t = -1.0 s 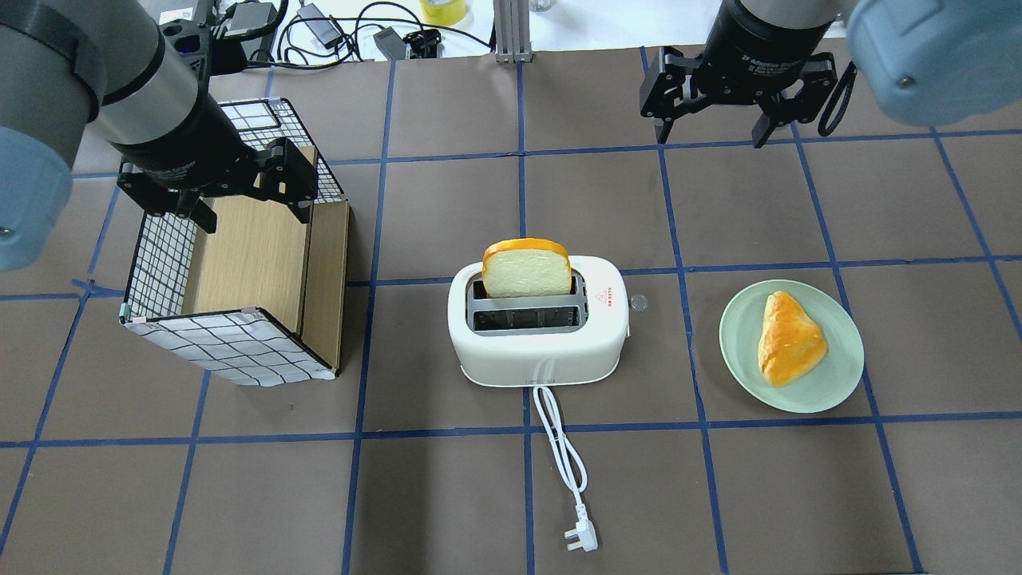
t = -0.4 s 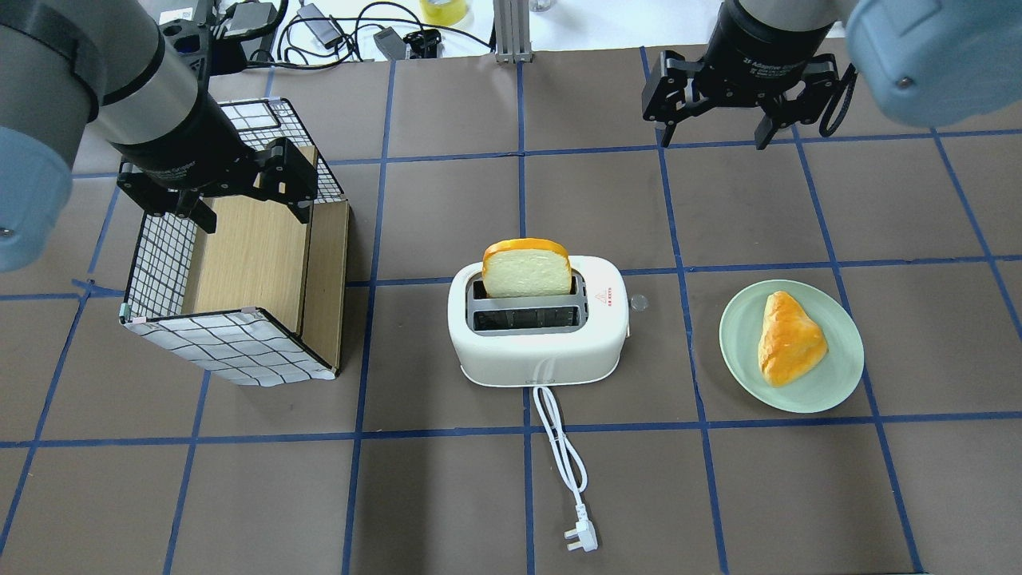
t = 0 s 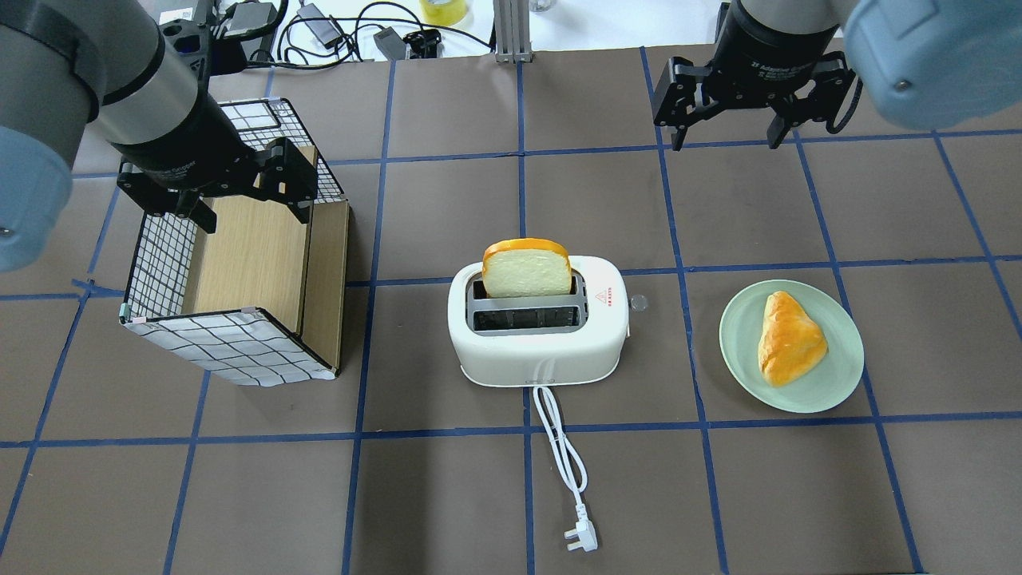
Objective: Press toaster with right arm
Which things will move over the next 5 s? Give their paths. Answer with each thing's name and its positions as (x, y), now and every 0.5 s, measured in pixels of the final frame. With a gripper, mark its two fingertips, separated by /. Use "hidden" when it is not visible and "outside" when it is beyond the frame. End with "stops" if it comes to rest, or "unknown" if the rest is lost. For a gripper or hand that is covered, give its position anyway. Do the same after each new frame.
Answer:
robot's right gripper: (680, 143)/(768, 142) (679, 166)/(756, 166) (684, 216)/(689, 217) (671, 247)/(671, 248) (654, 267)/(654, 267) (656, 267)/(656, 267) (655, 267)/(655, 267) (650, 276)/(650, 276) (644, 293)/(644, 293) (641, 300)/(641, 300) (639, 305)/(639, 305)

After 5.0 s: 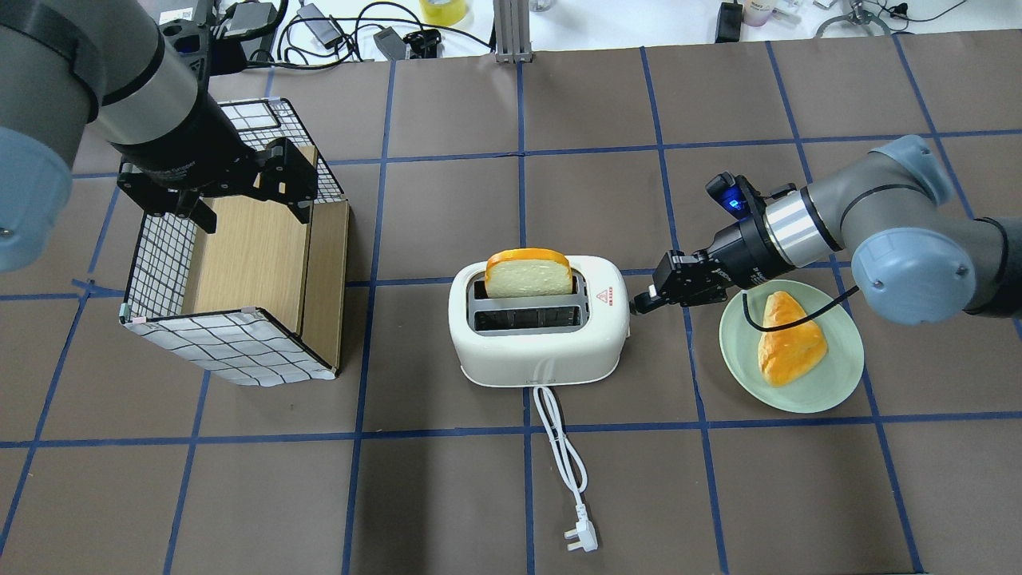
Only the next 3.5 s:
robot's right gripper: (639, 305)/(639, 305) (637, 317)/(637, 317) (641, 311)/(642, 311) (678, 274)/(678, 274) (751, 214)/(751, 214) (787, 181)/(787, 181) (752, 144)/(785, 144) (715, 119)/(802, 120)

